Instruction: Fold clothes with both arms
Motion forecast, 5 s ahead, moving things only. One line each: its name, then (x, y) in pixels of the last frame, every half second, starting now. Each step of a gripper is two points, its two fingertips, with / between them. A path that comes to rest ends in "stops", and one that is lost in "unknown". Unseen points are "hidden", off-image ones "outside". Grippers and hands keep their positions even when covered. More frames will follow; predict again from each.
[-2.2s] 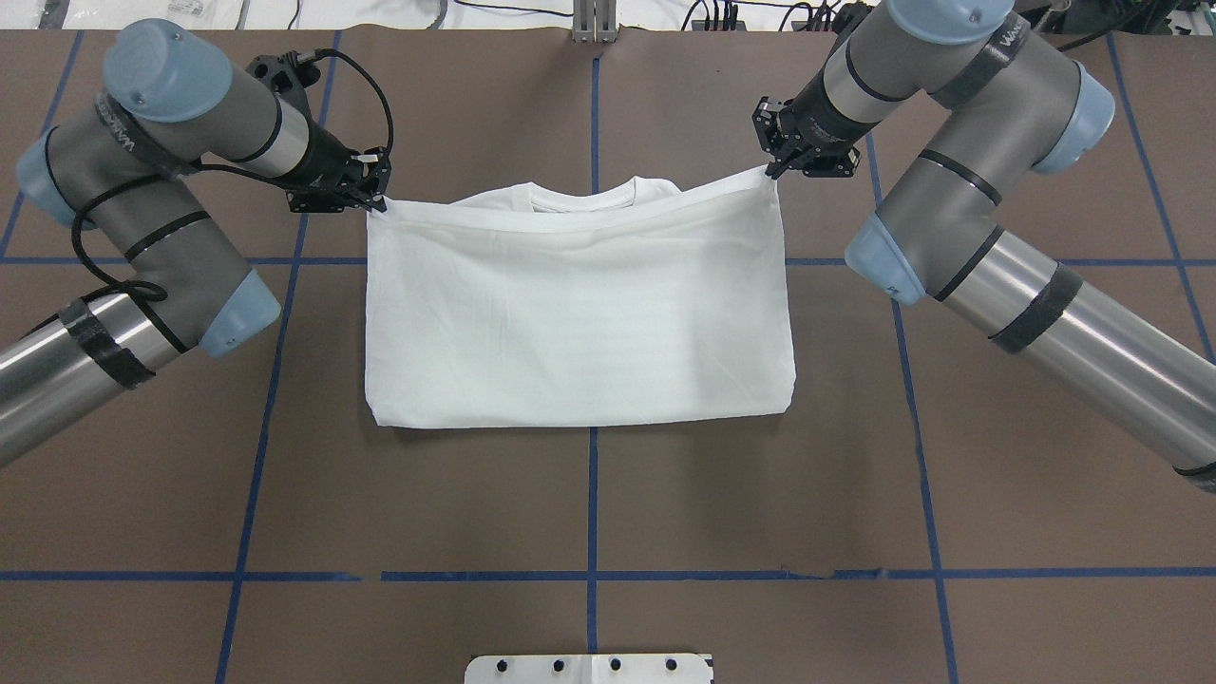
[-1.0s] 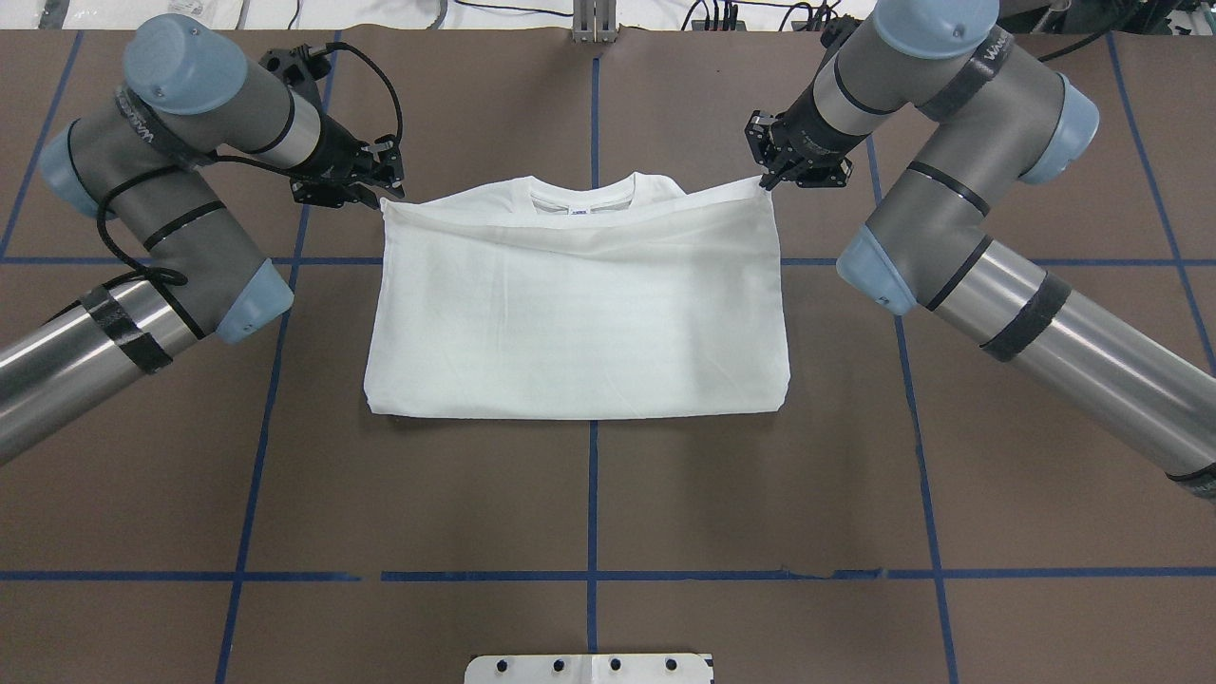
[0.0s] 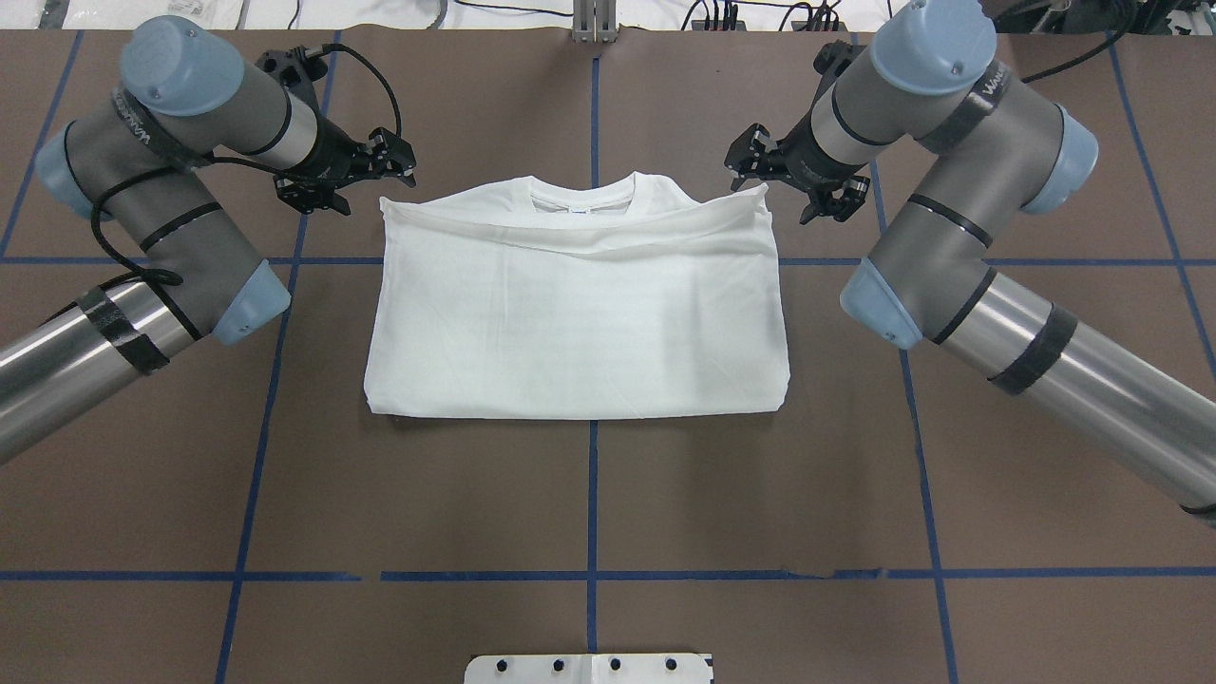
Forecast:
white T-shirt: (578, 302) (578, 302) (578, 302) (579, 303) (582, 303) (610, 323) (694, 384) (741, 483) (749, 500) stops
robot's left gripper: (351, 207)/(411, 183) (354, 202)/(414, 177) (354, 196)/(415, 171) (353, 197)/(413, 172) (353, 197)/(413, 172) (353, 194)/(414, 169) (352, 191)/(413, 165) (355, 186)/(415, 161) (363, 187)/(424, 161) (412, 256)/(474, 224) (470, 394)/(533, 358)
robot's right gripper: (740, 189)/(803, 219) (766, 317)/(831, 344) (751, 386)/(818, 407) (739, 391)/(796, 408) (760, 393)/(769, 395) (791, 394)/(794, 395) (880, 489)/(884, 491) outside (820, 652)/(879, 668) (744, 421)/(821, 452) (747, 292)/(822, 330)

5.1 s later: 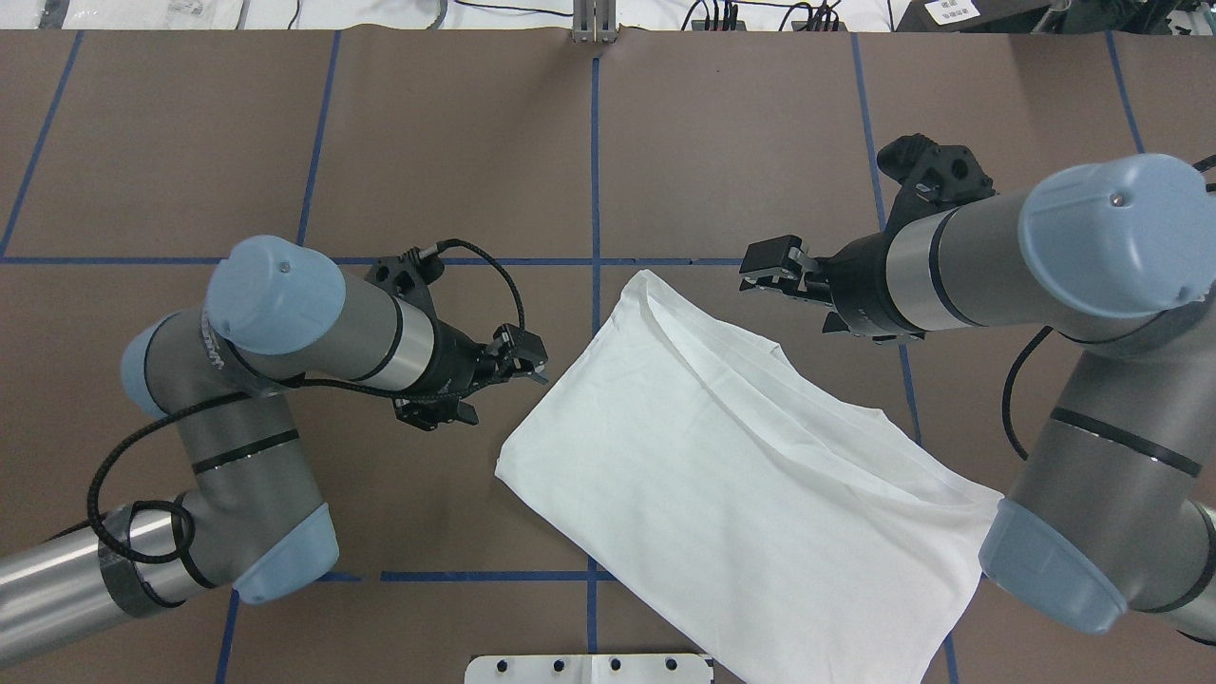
white T-shirt: (749, 500) (749, 500) (749, 500) (749, 500) (749, 500) (735, 486) (687, 441) (627, 376) (601, 332) stops
robot's left gripper: (480, 417)/(543, 382) (495, 480)/(559, 446) (494, 494)/(557, 462) (495, 485)/(551, 456) (514, 473)/(533, 464) (514, 452)/(517, 451) (472, 362)/(474, 360) (452, 236)/(455, 234) (490, 156)/(493, 155) (482, 126)/(507, 119) (421, 117)/(480, 99)

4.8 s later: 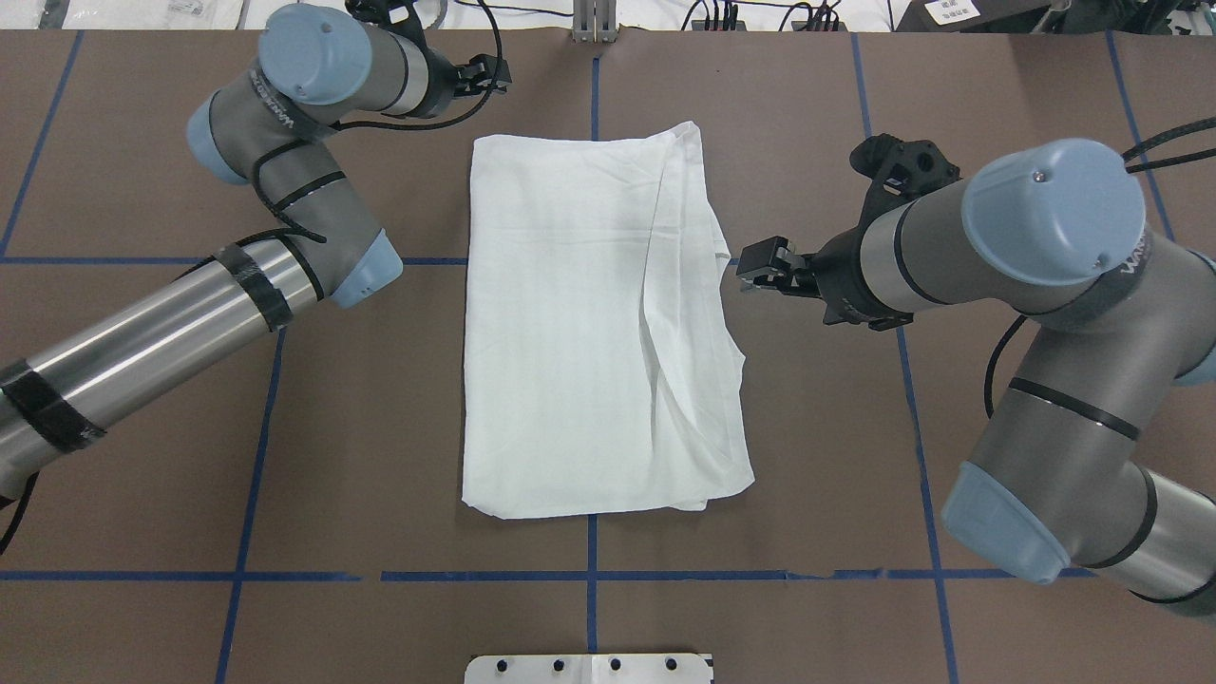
robot's left gripper: (444, 107)/(498, 91) (390, 143)/(452, 127) (375, 159)/(440, 142) (370, 166)/(434, 149) (369, 166)/(433, 149) (372, 165)/(437, 148) (374, 164)/(439, 147) (378, 163)/(442, 146) (386, 159)/(450, 141) stops
robot's right gripper: (747, 285)/(823, 313) (706, 301)/(781, 311) (664, 370)/(736, 364) (669, 414)/(730, 395) (681, 421)/(722, 405) (695, 418)/(703, 414) (696, 425)/(700, 423) (700, 424)/(700, 424) (740, 435)/(740, 434) (746, 443)/(758, 439) (715, 426)/(773, 408)

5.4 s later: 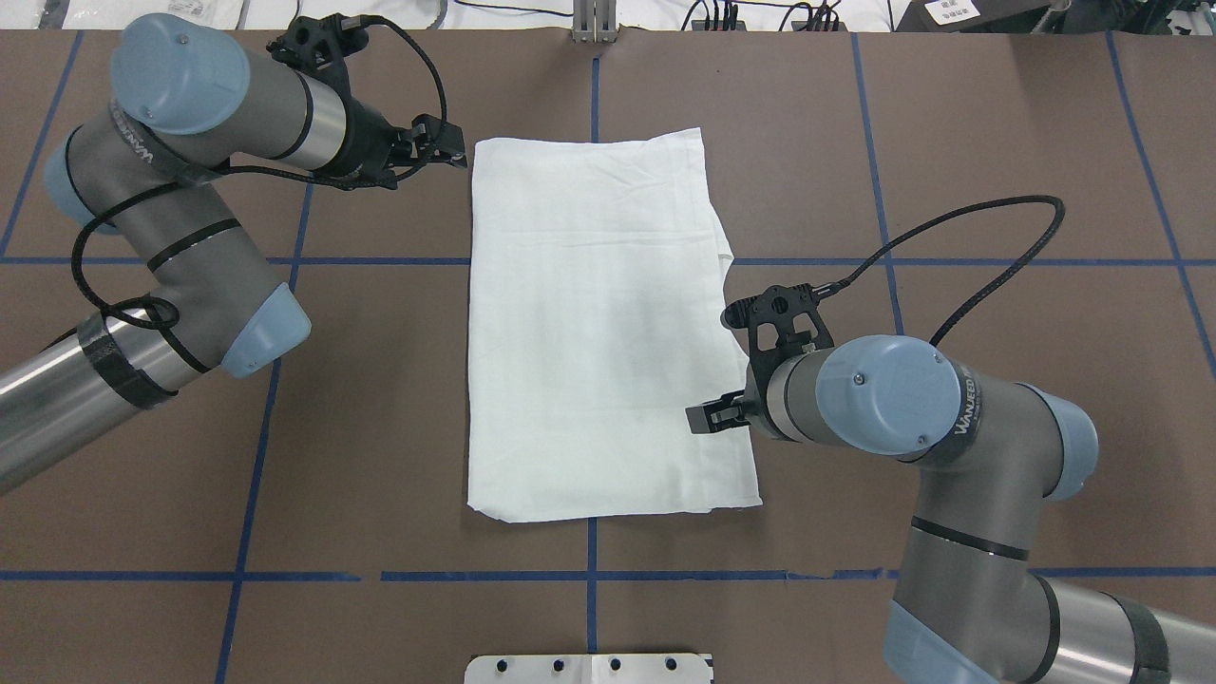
robot's left gripper: (411, 213)/(475, 193) (414, 345)/(476, 317) (436, 478)/(496, 442) (463, 514)/(519, 480) (465, 519)/(517, 487) (467, 514)/(515, 485) (471, 506)/(510, 482) (477, 502)/(505, 484) (485, 500)/(500, 491) (493, 497)/(495, 495) (493, 493)/(496, 492)
robot's right gripper: (704, 404)/(777, 388) (710, 392)/(786, 388) (713, 382)/(789, 382) (715, 376)/(791, 377) (716, 373)/(792, 375) (717, 372)/(793, 374) (718, 371)/(794, 373) (720, 370)/(796, 372) (720, 368)/(796, 371) (713, 378)/(790, 397) (698, 443)/(769, 483)

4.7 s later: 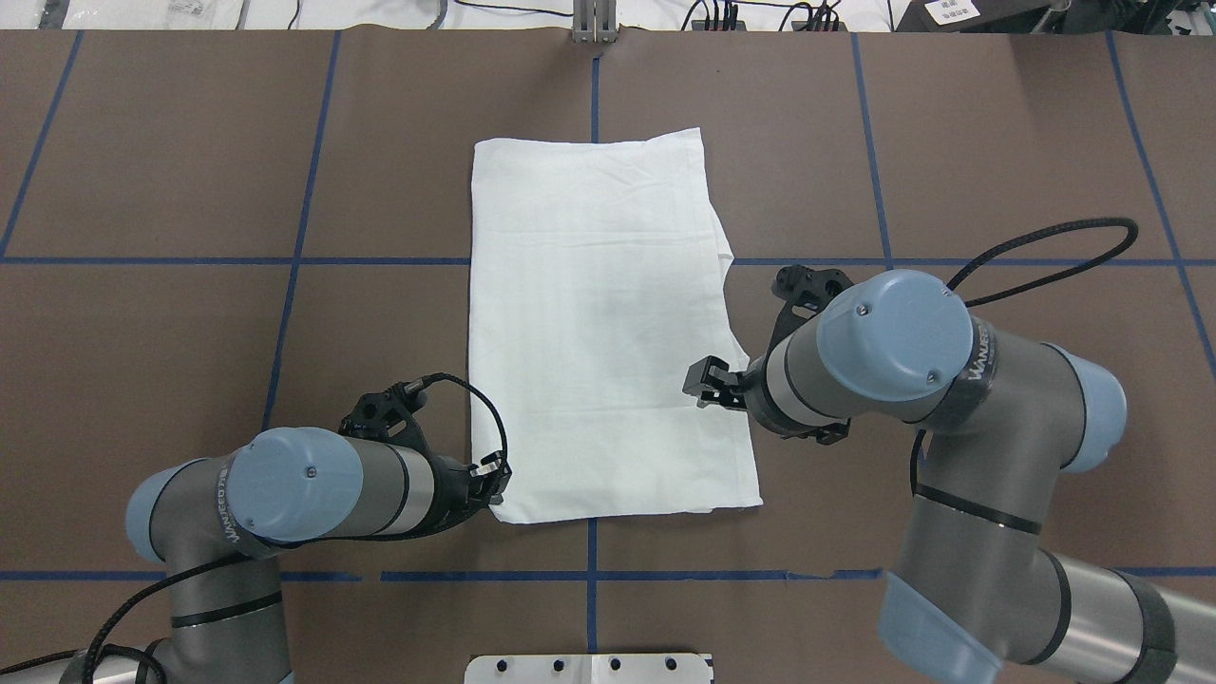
robot's right gripper: (705, 400)/(781, 428) (696, 461)/(764, 507) (685, 473)/(748, 519) (673, 481)/(735, 525) (676, 488)/(738, 531) (680, 499)/(742, 541) (680, 499)/(742, 541) (677, 486)/(739, 528) (685, 481)/(746, 524) stops

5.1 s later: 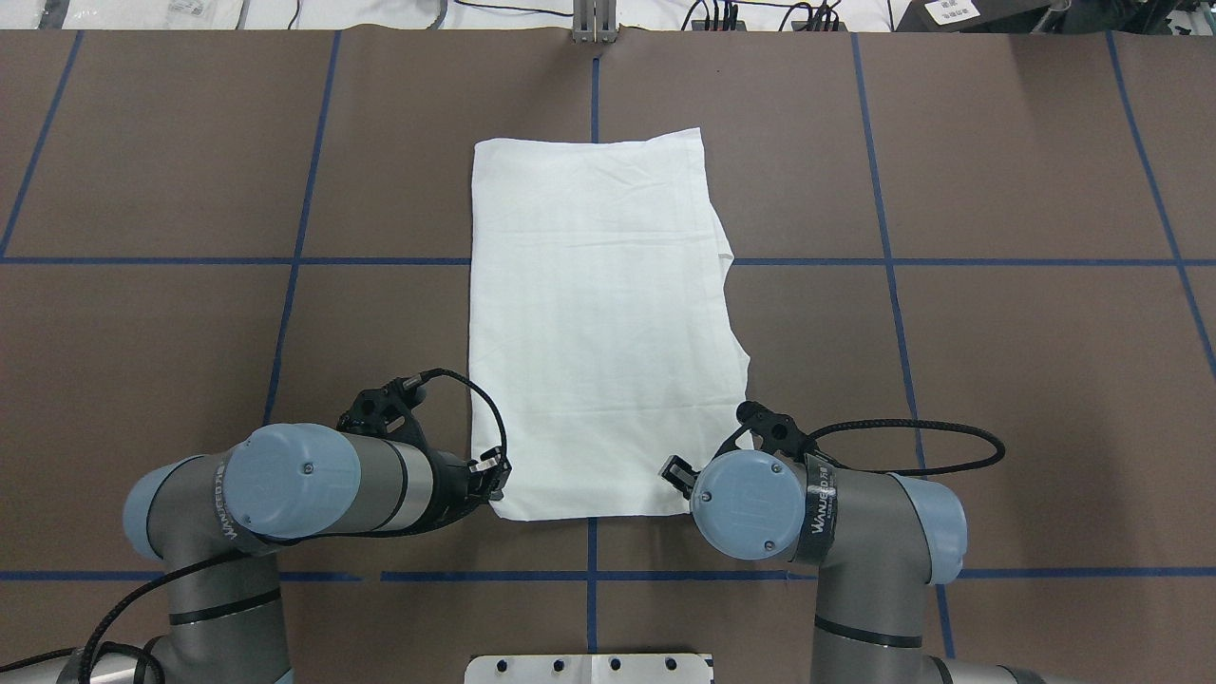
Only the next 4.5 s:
white T-shirt: (604, 329) (605, 329) (606, 331) (606, 331) (610, 333) (612, 336) (612, 336) (605, 384) (600, 455) (603, 429)
robot's left gripper: (493, 492)/(496, 490) (493, 493)/(496, 491) (493, 493)/(496, 491) (492, 493)/(495, 491) (492, 493)/(495, 491) (493, 493)/(496, 491) (495, 492)/(498, 490) (499, 526)/(502, 525) (498, 609)/(502, 607) (496, 567)/(499, 565)
robot's right gripper: (688, 487)/(743, 526) (689, 489)/(739, 524) (688, 490)/(728, 518) (689, 491)/(725, 516) (694, 494)/(716, 509) (697, 498)/(701, 501) (692, 489)/(696, 492) (695, 518)/(700, 521) (691, 615)/(696, 618) (703, 549)/(708, 552)

